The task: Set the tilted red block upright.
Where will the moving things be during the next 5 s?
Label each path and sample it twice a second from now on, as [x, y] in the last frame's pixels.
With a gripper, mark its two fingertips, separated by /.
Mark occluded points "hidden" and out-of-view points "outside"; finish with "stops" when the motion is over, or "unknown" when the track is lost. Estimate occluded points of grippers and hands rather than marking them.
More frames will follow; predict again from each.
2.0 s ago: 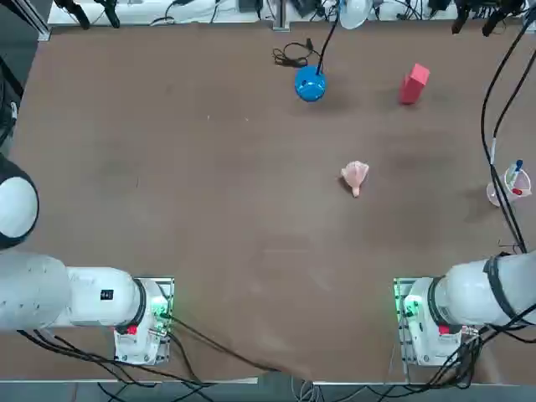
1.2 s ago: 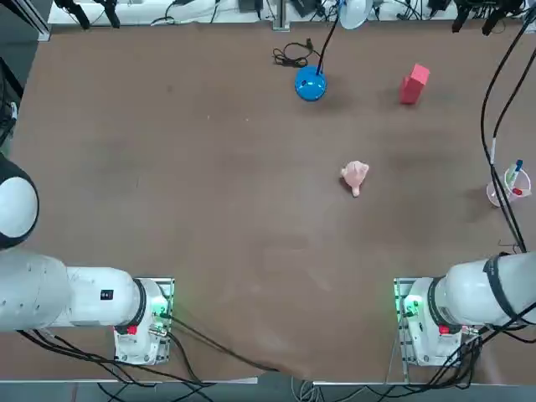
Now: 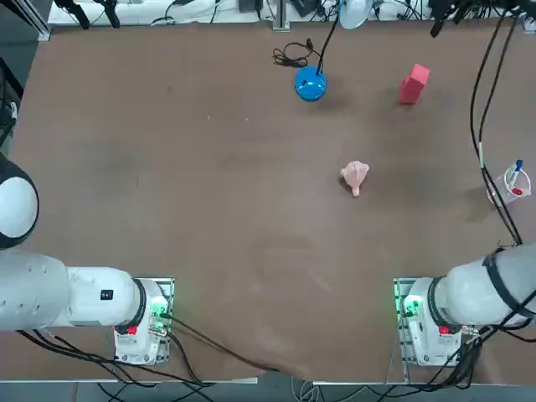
right gripper: [434, 37]/[456, 23] [423, 46]/[436, 24] [416, 55]/[424, 30] [416, 68]/[420, 43] [416, 72]/[420, 47] [415, 75]/[420, 51] [415, 77]/[420, 53] [415, 81]/[420, 57] [415, 84]/[420, 59] [415, 85]/[420, 61] [415, 86]/[420, 64]

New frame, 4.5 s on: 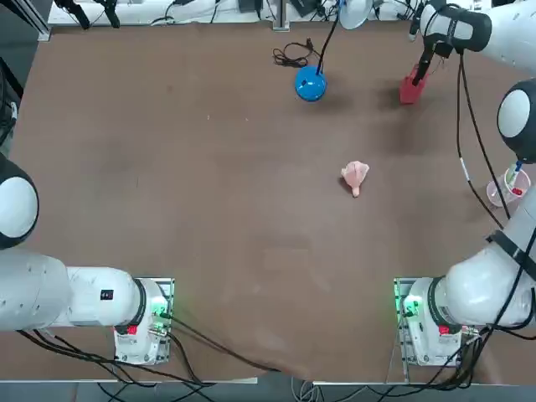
right gripper: [415, 85]/[420, 61] [415, 86]/[420, 64] [415, 87]/[420, 67] [417, 83]/[424, 65] [418, 76]/[430, 64] [416, 72]/[434, 68] [415, 72]/[435, 69] [413, 73]/[433, 70] [412, 73]/[431, 71] [410, 75]/[429, 72] [409, 76]/[429, 73]

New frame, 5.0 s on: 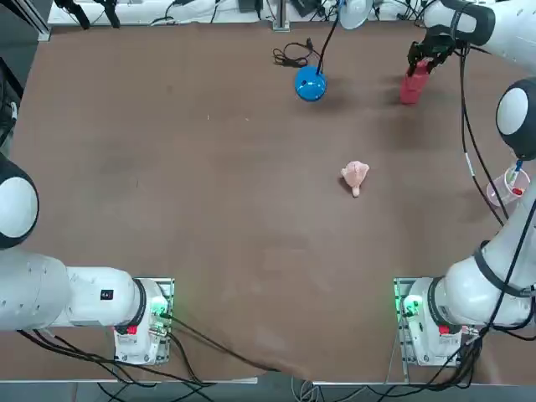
right gripper: [409, 76]/[429, 73] [409, 76]/[429, 73] [409, 76]/[429, 72] [409, 76]/[429, 73] [409, 77]/[428, 74] [409, 78]/[428, 75] [407, 77]/[430, 76] [407, 76]/[430, 76] [413, 62]/[436, 61] [419, 47]/[443, 46] [422, 40]/[446, 39]

